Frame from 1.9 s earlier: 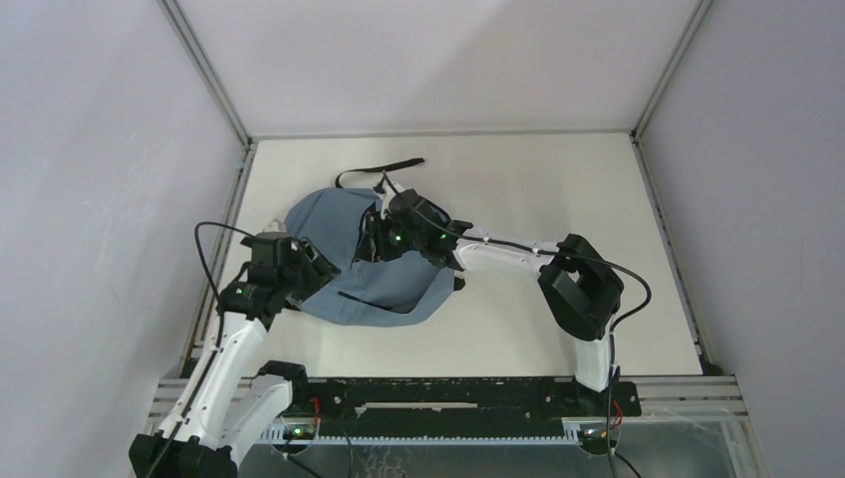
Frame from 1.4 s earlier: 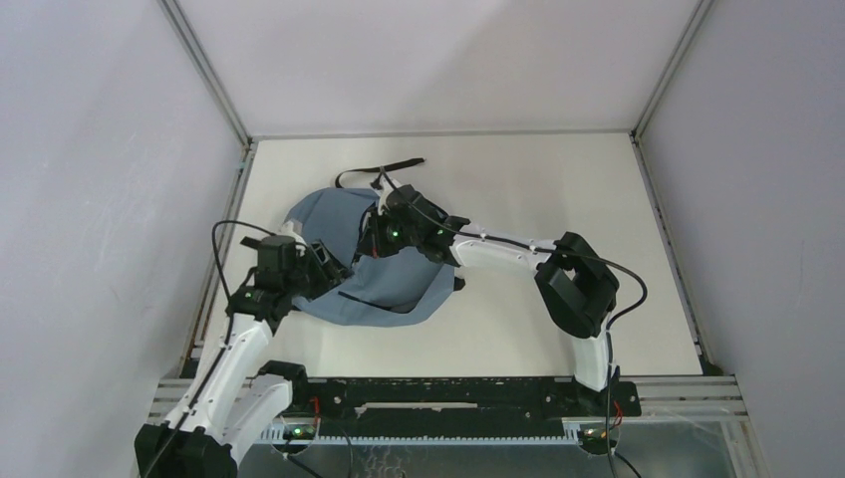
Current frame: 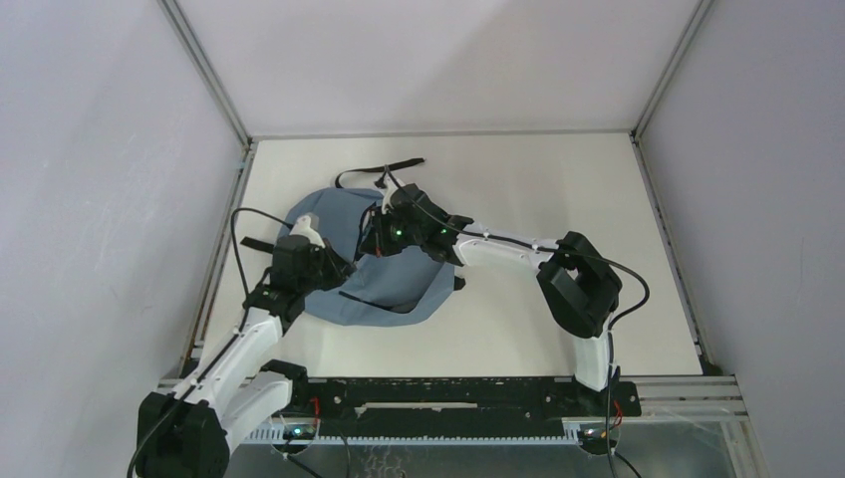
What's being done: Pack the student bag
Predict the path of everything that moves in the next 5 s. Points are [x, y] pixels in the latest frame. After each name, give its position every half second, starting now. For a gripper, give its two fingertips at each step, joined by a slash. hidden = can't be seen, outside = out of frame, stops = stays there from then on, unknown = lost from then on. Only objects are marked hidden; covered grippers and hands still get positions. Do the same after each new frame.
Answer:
blue fabric backpack: [368, 256] [368, 256] [367, 256] [366, 258] [366, 259] [367, 260] [387, 262] [422, 264] [437, 269] stops
robot's left gripper: [353, 267]/[353, 267] [352, 267]/[352, 267] [351, 274]/[351, 274] [352, 279]/[352, 279] [351, 282]/[351, 282] [364, 263]/[375, 263] [370, 289]/[382, 289] [365, 289]/[378, 289] [382, 300]/[394, 298] [394, 307]/[396, 306] [393, 305]/[393, 305]
robot's right gripper: [363, 247]/[363, 247] [362, 233]/[362, 233] [362, 208]/[362, 208] [380, 180]/[380, 180] [385, 185]/[393, 186] [450, 198]/[471, 202] [451, 244]/[451, 244] [505, 261]/[505, 261] [517, 278]/[529, 283] [516, 268]/[529, 274] [474, 269]/[492, 267]

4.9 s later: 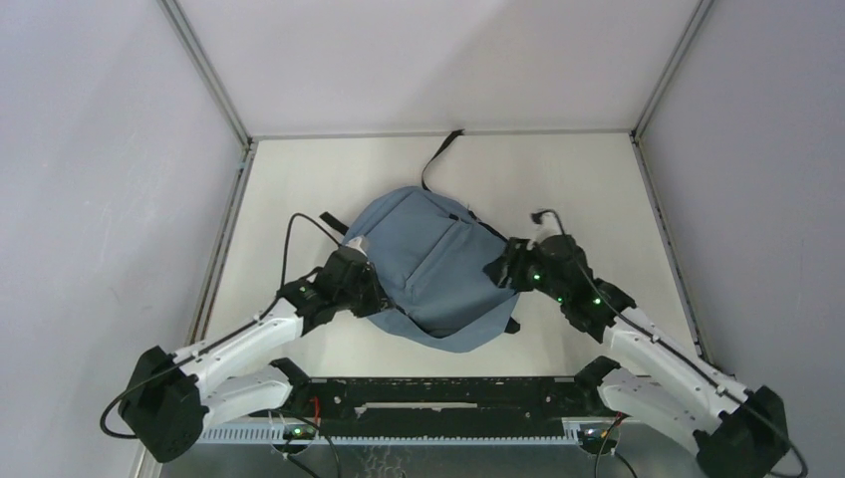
robot's left gripper: [393, 304]/[393, 304] [406, 318]/[406, 318] [404, 313]/[404, 313] [394, 310]/[394, 310] [395, 311]/[395, 311] [395, 308]/[395, 308] [370, 302]/[389, 297] [358, 309]/[377, 294] [351, 299]/[366, 285] [348, 297]/[367, 277] [369, 292]/[369, 292]
robot's right gripper: [485, 268]/[503, 268] [424, 303]/[437, 293] [427, 330]/[437, 313] [400, 331]/[411, 311] [390, 318]/[398, 303] [393, 311]/[393, 311] stops

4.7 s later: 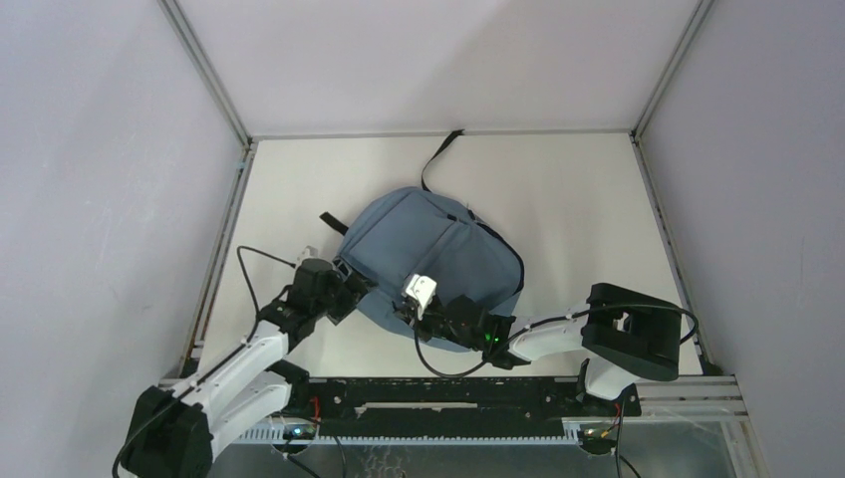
blue fabric backpack: [432, 269] [410, 268] [389, 265] stops
robot's left gripper: [356, 303]/[375, 284] [363, 287]/[363, 287] [325, 284]/[325, 284] [320, 277]/[335, 260] [335, 292]/[351, 277] [348, 307]/[364, 292] stops
robot's right gripper: [395, 310]/[395, 310] [402, 306]/[402, 306] [459, 311]/[459, 311] [442, 293]/[447, 289] [399, 335]/[401, 331] [395, 326]/[408, 310] [390, 312]/[403, 315] [374, 310]/[385, 316] [374, 303]/[381, 307] [378, 303]/[378, 303] [371, 302]/[371, 302]

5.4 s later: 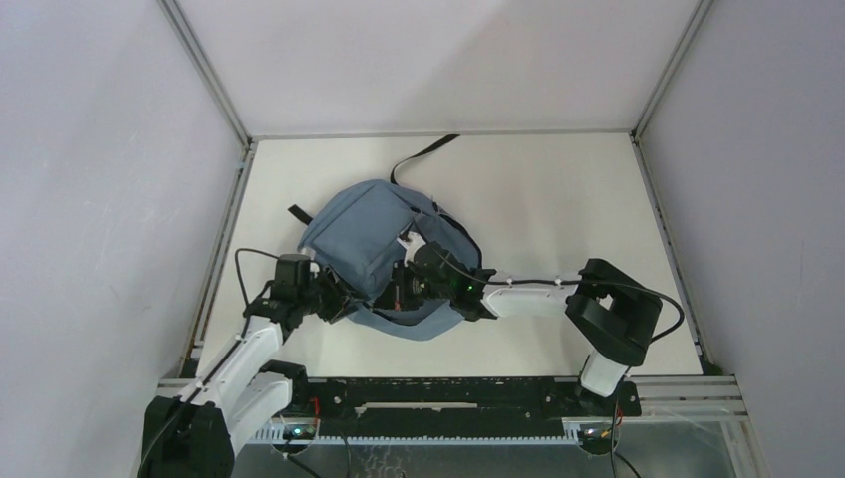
blue fabric backpack: [388, 259] [388, 259] [386, 256] [382, 249] [377, 244] [376, 244] [376, 244] [375, 246] stops
robot's left gripper: [357, 306]/[365, 297] [358, 299]/[358, 299] [345, 297]/[345, 297] [333, 268]/[333, 268] [327, 253]/[351, 251] [401, 286]/[416, 310] [408, 282]/[421, 305] [406, 294]/[406, 294] [389, 301]/[389, 301] [396, 300]/[409, 322] [438, 267]/[458, 283]
robot's right gripper: [373, 306]/[373, 306] [395, 305]/[395, 305] [455, 291]/[455, 291] [455, 276]/[455, 276] [436, 291]/[436, 291] [441, 283]/[441, 283] [442, 285]/[442, 285] [458, 271]/[458, 271] [470, 238]/[470, 238] [462, 221]/[462, 221] [466, 236]/[466, 236]

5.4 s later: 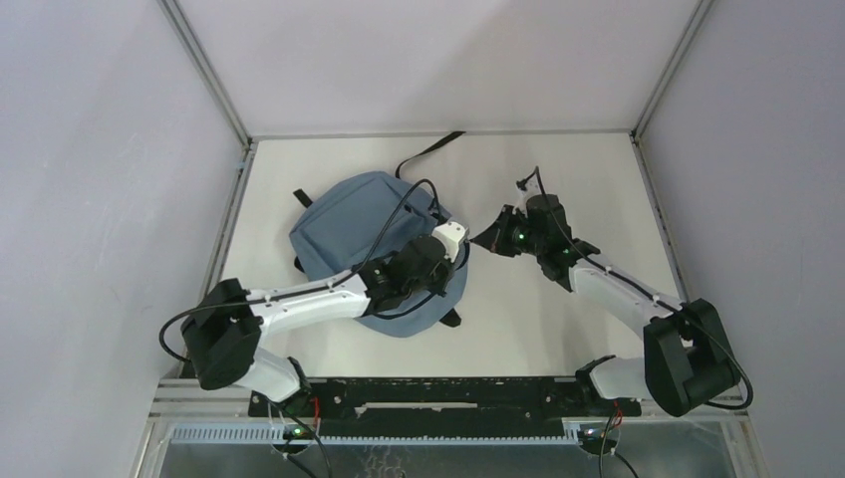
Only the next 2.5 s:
blue fabric backpack: [379, 252] [382, 263] [383, 270] [388, 270] [442, 248] [454, 243]
robot's left gripper: [451, 271]/[452, 272] [443, 293]/[443, 293] [435, 318]/[435, 318] [443, 301]/[443, 301] [492, 165]/[522, 174] [406, 178]/[444, 181]
robot's right gripper: [476, 239]/[476, 239] [478, 243]/[478, 243] [456, 232]/[456, 232] [456, 205]/[462, 207] [604, 115]/[629, 140] [588, 212]/[620, 235]

